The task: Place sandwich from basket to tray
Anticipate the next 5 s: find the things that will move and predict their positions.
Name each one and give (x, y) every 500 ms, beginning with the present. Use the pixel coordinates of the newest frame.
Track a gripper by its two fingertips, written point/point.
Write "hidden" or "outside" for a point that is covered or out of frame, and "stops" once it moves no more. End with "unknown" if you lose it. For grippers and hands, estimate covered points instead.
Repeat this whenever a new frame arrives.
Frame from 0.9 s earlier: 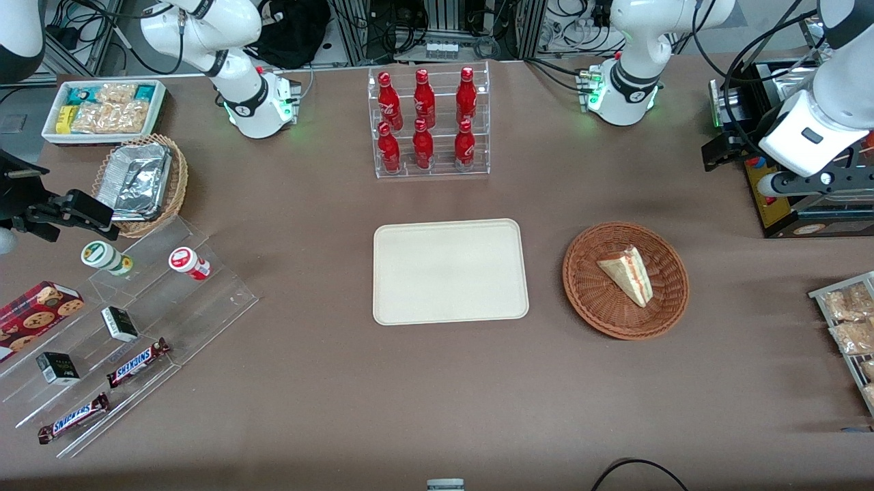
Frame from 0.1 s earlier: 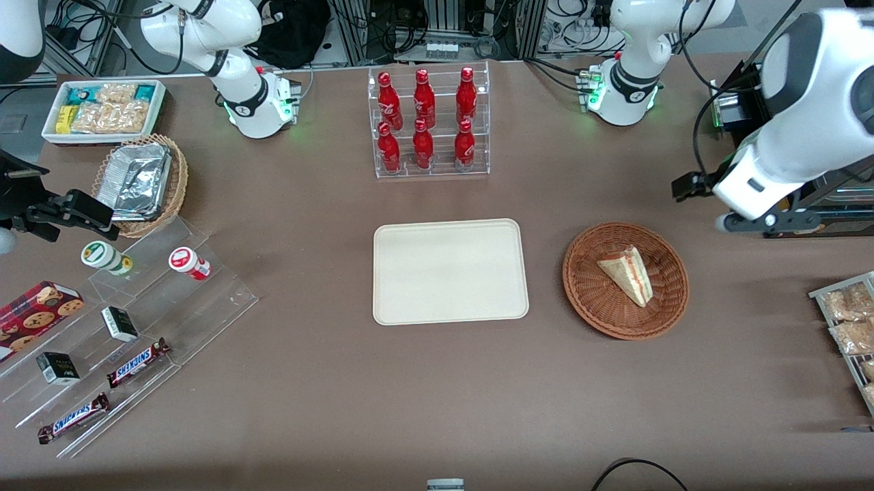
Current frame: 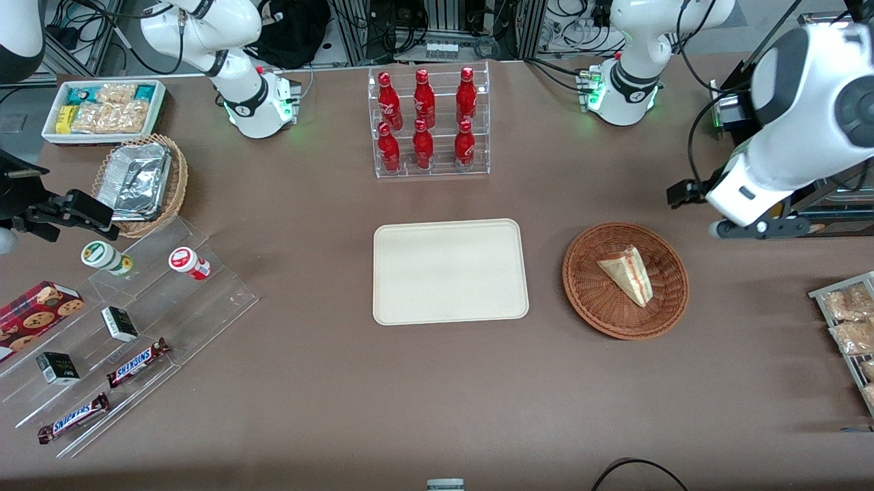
triangular sandwich: (627, 274) (627, 274) (627, 274) (627, 274) (627, 274) (615, 272) (591, 267) (560, 264) (508, 269) (457, 273) (452, 270)
gripper: (675, 204)/(724, 202) (648, 238)/(691, 234) (633, 258)/(666, 241) (625, 269)/(652, 246) (617, 274)/(642, 250) (621, 265)/(631, 256) (620, 246)/(629, 241) (542, 244)/(548, 242) (475, 252)/(481, 251) (453, 256)/(458, 254) (444, 249)/(450, 248)

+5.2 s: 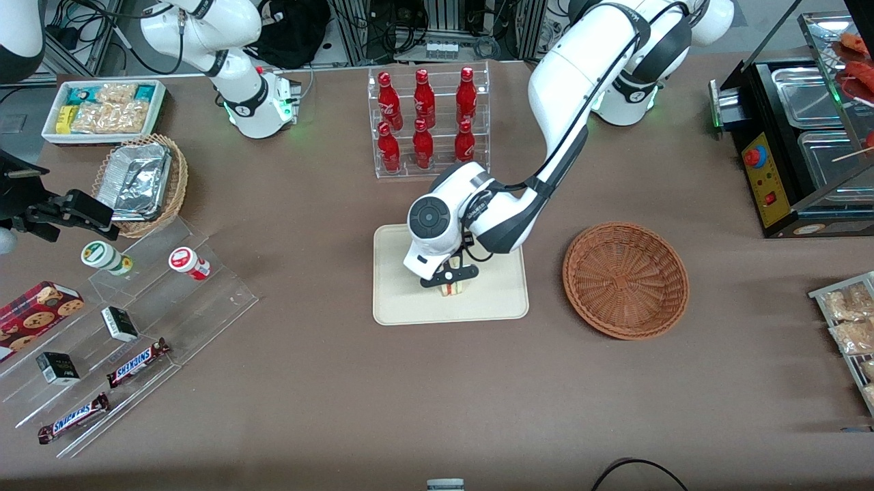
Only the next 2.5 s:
gripper: (446, 253)/(452, 251) (434, 257)/(458, 251) (447, 238)/(486, 227) (516, 251)/(558, 236) (584, 247)/(630, 238) (647, 220)/(696, 217)

